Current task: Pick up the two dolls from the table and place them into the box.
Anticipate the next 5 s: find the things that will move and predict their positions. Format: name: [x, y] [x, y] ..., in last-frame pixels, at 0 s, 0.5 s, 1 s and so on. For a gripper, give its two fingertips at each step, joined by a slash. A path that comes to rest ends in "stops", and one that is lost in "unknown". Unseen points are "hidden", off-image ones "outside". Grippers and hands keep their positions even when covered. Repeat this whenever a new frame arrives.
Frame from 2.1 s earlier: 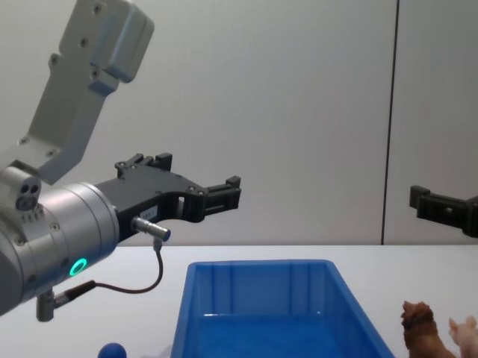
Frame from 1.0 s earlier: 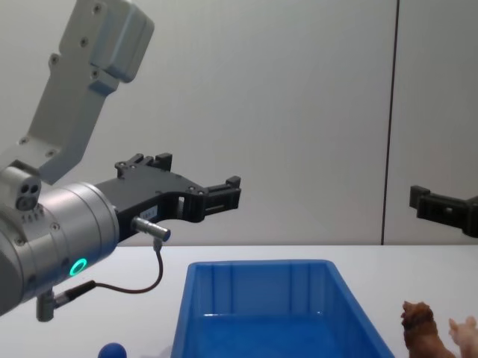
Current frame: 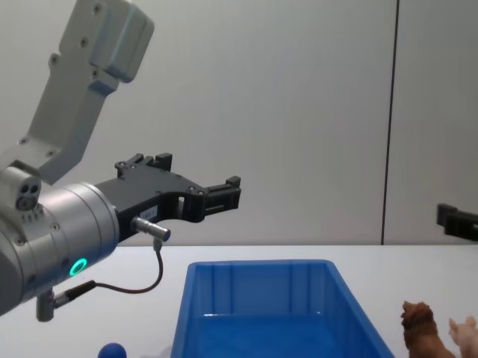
pink toy pig: [470, 344] [470, 344] [470, 344] [470, 344] [470, 344] [468, 331] [453, 273] [395, 304] [338, 335] [314, 349] [315, 349]
robot's right gripper: [440, 213]/outside [466, 255]/outside outside [477, 357]/outside outside outside [457, 298]/outside [378, 259]/[401, 253] [311, 271]/[340, 263] [287, 277]/[341, 263] [328, 267]/[388, 254]

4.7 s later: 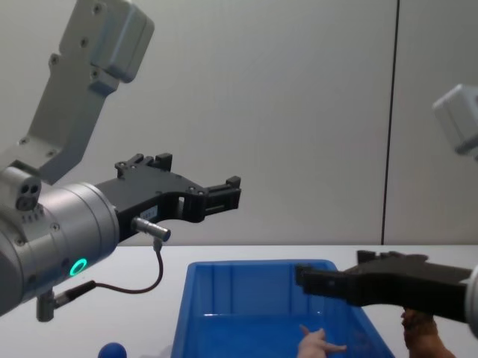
brown toy lion: [426, 340] [426, 340] [426, 340] [426, 340] [426, 340] [420, 330] [400, 254] [341, 226] [295, 280] [261, 333] [261, 333]
robot's right gripper: [296, 274]/[353, 260] [351, 266]/[413, 253] [408, 293]/[476, 280] [414, 346]/outside outside outside/[434, 357] [397, 287]/[415, 283] [335, 250]/[353, 245] [291, 253]/[330, 243] [320, 243]/[382, 231] [386, 239]/[454, 231]

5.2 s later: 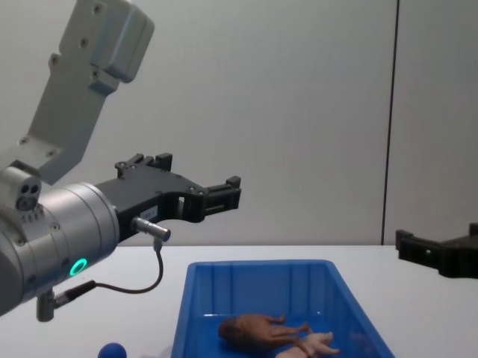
blue rounded doll: [112, 356] [112, 356] [112, 356] [112, 356] [112, 356] [111, 355] [109, 354] [113, 340] [141, 272] [199, 220] hidden
robot's left gripper: [171, 162]/[235, 185] [147, 177]/[212, 198] [108, 208]/[175, 224] [94, 244]/[161, 260] [90, 285]/[155, 302] [88, 316]/[153, 335] [99, 344]/[139, 355] [106, 339]/[124, 344] [126, 261]/[139, 265] [192, 195]/[203, 198] [276, 170]/[311, 179]
robot's right gripper: [401, 240]/[470, 233] [417, 240]/outside [421, 240]/outside stops

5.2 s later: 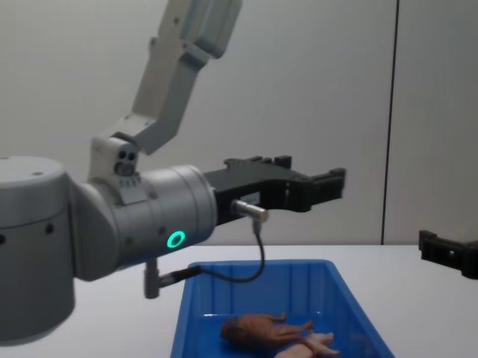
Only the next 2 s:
robot's left gripper: [294, 164]/[341, 176] [310, 158]/[377, 175] [318, 156]/[386, 173] stops

